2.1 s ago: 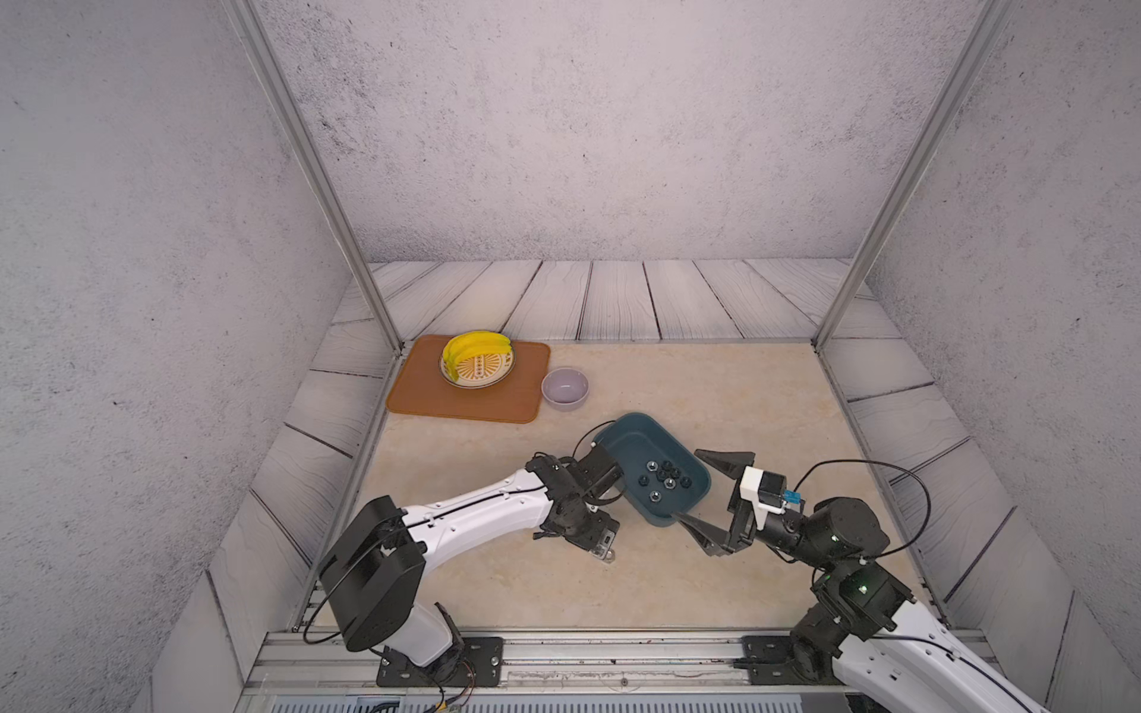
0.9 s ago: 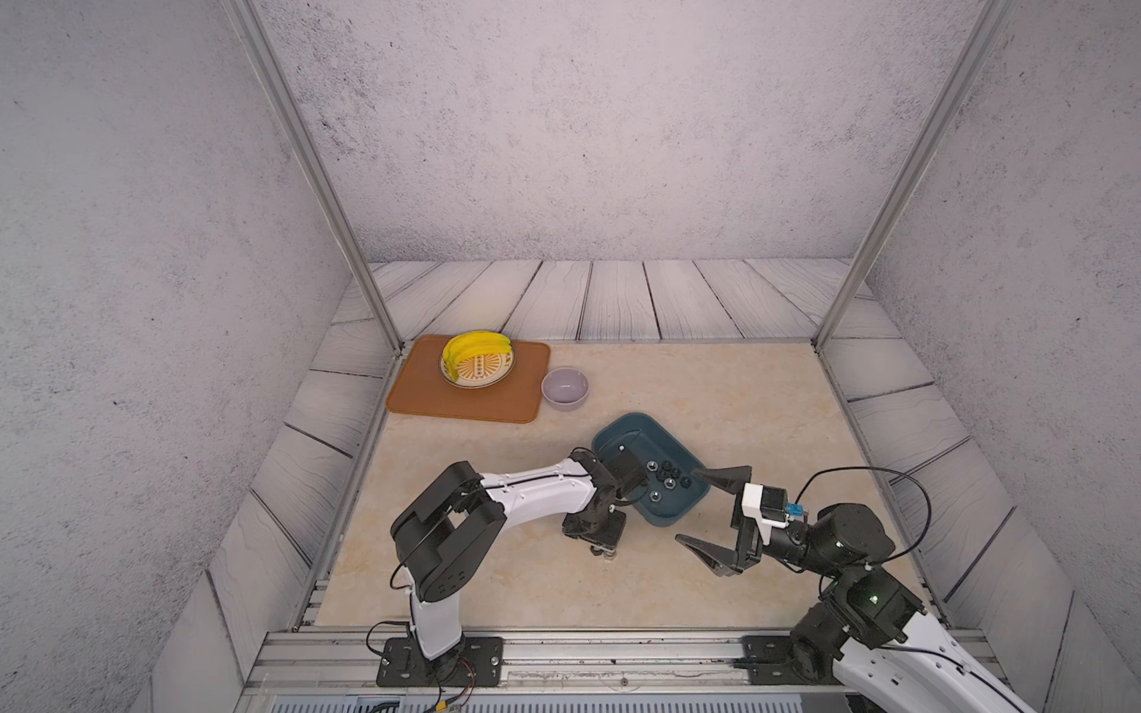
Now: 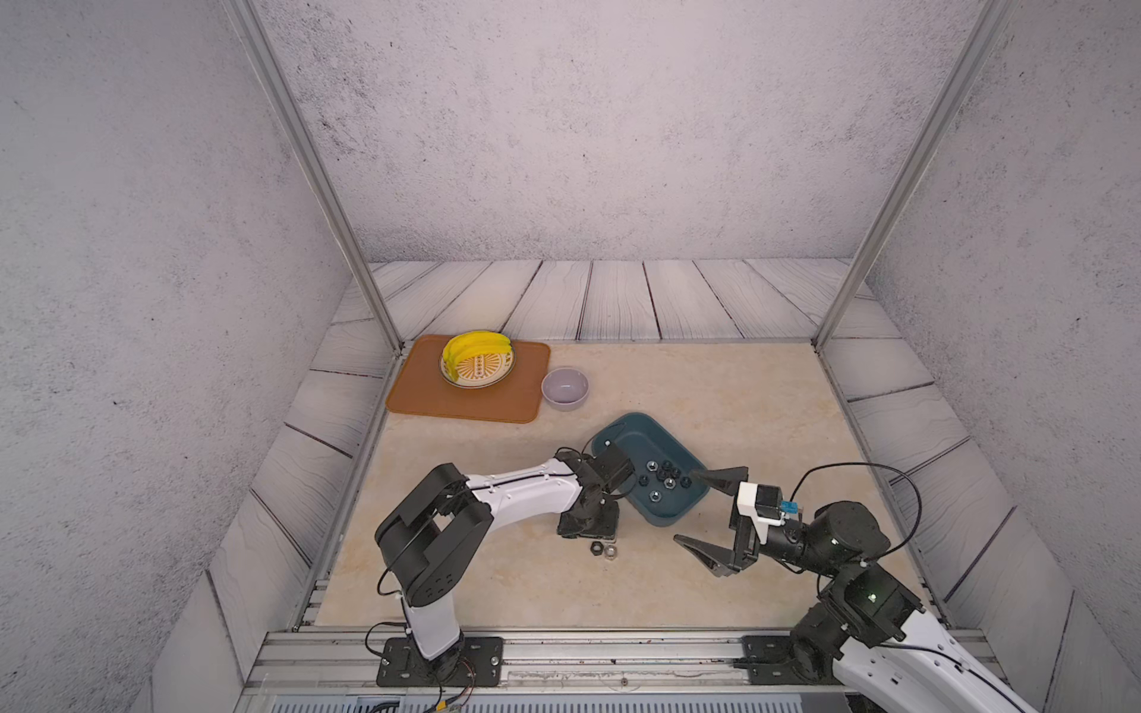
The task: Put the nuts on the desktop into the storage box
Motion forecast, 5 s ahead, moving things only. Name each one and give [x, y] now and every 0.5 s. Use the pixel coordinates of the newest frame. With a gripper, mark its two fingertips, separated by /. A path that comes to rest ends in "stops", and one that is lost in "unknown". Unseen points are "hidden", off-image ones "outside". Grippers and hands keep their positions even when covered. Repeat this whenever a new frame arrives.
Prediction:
black nut: [595, 547] [594, 549] [592, 549] [590, 549] hidden hidden [647, 504] [649, 507] [650, 510] [647, 506] [644, 487]
robot's left gripper: [583, 535]/[610, 537] [578, 543]/[604, 546] [581, 547]/[599, 550] [585, 552]/[597, 555] [595, 531]/[608, 533] [615, 508]/[625, 508] [640, 500]/[647, 500] [647, 505]/[652, 505] [648, 509]/[652, 509] [645, 511]/[653, 510] [611, 504]/[636, 504]
robot's right gripper: [674, 534]/[688, 474] [673, 535]/[688, 475] [673, 535]/[687, 475] [673, 536]/[686, 476] [668, 530]/[680, 473] [658, 541]/[663, 480] [640, 543]/[643, 484] [640, 530]/[643, 490] [641, 523]/[643, 497] [640, 515]/[642, 499] [636, 486]/[643, 475]

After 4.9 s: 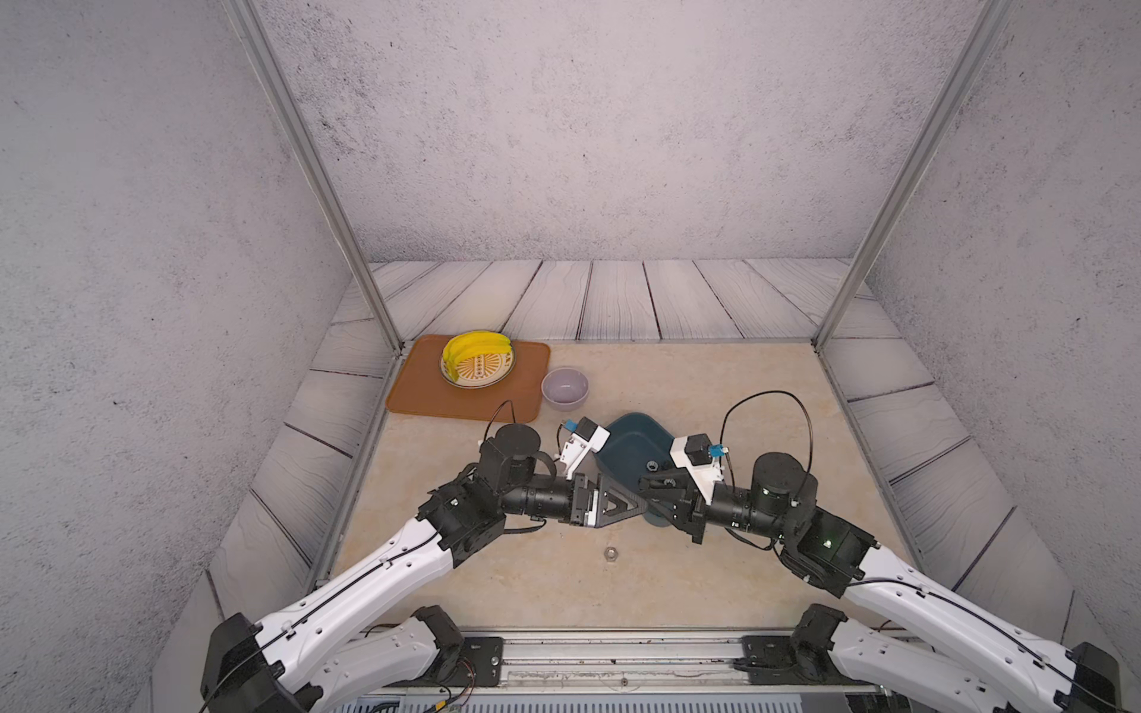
black nut: [644, 497] hidden hidden hidden hidden hidden hidden [640, 465] stops
robot's left gripper: [626, 506]/[646, 504] [585, 515]/[620, 516] [578, 523]/[615, 524] [578, 525]/[616, 526] [578, 526]/[617, 527] [578, 526]/[617, 527] [570, 533]/[610, 535] [549, 536]/[593, 543] [559, 531]/[604, 546] [575, 536]/[613, 558] [591, 547]/[618, 566]
robot's right gripper: [638, 494]/[642, 481] [641, 479]/[650, 471] [640, 468]/[650, 462] [638, 461]/[648, 456] [636, 469]/[645, 463] [635, 471]/[649, 462] [638, 450]/[654, 441] [654, 438]/[683, 416] [679, 467]/[712, 420] [696, 495]/[729, 444] [698, 486]/[736, 441]

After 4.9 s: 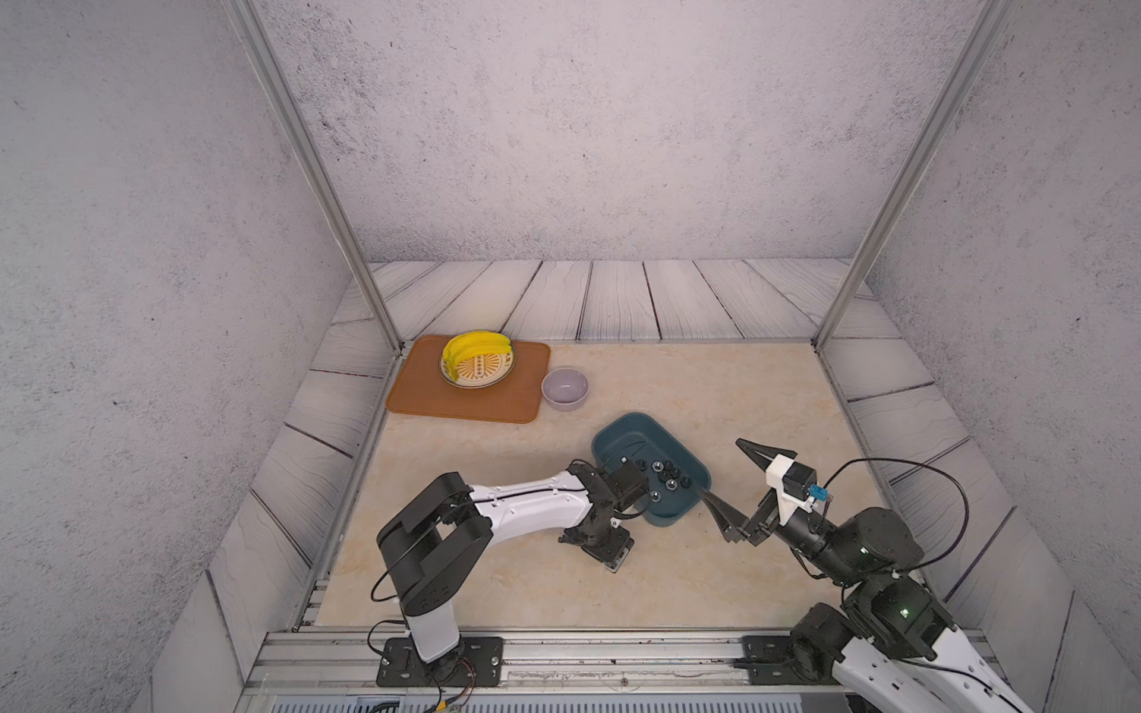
robot's left gripper: [588, 545]/[617, 565] [600, 551]/[619, 565] [603, 554]/[616, 563] [612, 554]/[622, 562] [616, 535]/[628, 541] [614, 513]/[623, 518] [630, 504]/[636, 509] [635, 499]/[640, 504] stops
robot's right gripper: [698, 486]/[735, 441] [699, 485]/[737, 441] [699, 486]/[738, 442] [700, 485]/[739, 441] [690, 503]/[719, 451] [674, 533]/[686, 467] [658, 550]/[662, 478] [637, 528]/[642, 475] [636, 514]/[638, 484] stops

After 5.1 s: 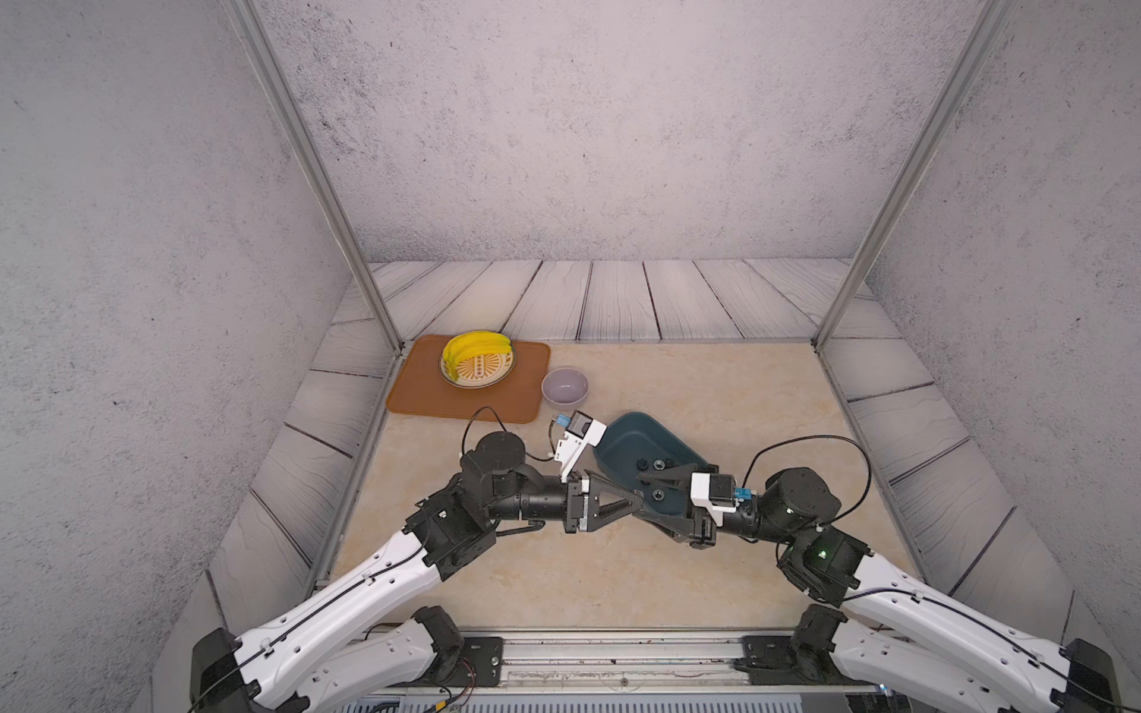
silver nut: [635, 503] [635, 501] [635, 497] [635, 494] [631, 478] [629, 469] hidden hidden hidden hidden hidden
robot's left gripper: [637, 497]/[642, 501] [636, 494]/[640, 497] [635, 492]/[640, 496] [634, 490]/[640, 494] [607, 489]/[635, 496] [572, 500]/[613, 508] [566, 503]/[608, 517] [564, 510]/[606, 525] [553, 518]/[597, 531] [540, 514]/[586, 526] [522, 501]/[571, 512]
robot's right gripper: [634, 511]/[638, 475] [633, 510]/[639, 469] [629, 511]/[634, 476] [629, 502]/[631, 484] [622, 485]/[628, 472] [635, 468]/[644, 461] [653, 455]/[663, 450] [657, 455]/[666, 449] stops

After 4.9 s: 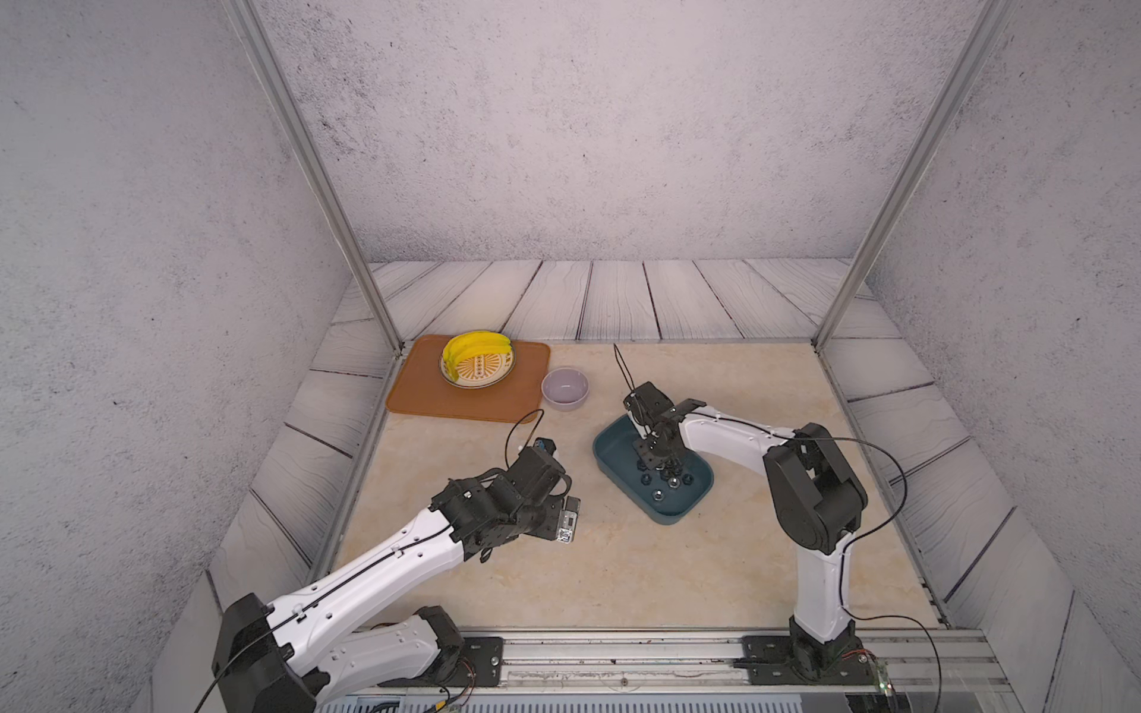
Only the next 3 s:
robot's left gripper: [526, 504]/[574, 515] [496, 480]/[549, 487] [477, 455]/[530, 460] [456, 456]/[504, 464] [444, 445]/[489, 449] [441, 442]/[484, 441] [441, 438]/[484, 437]
robot's right gripper: [648, 455]/[664, 444] [650, 426]/[686, 411] [718, 420]/[772, 417] [754, 461]/[806, 466] [747, 448]/[793, 449] [735, 433]/[777, 430] [734, 433]/[775, 430]

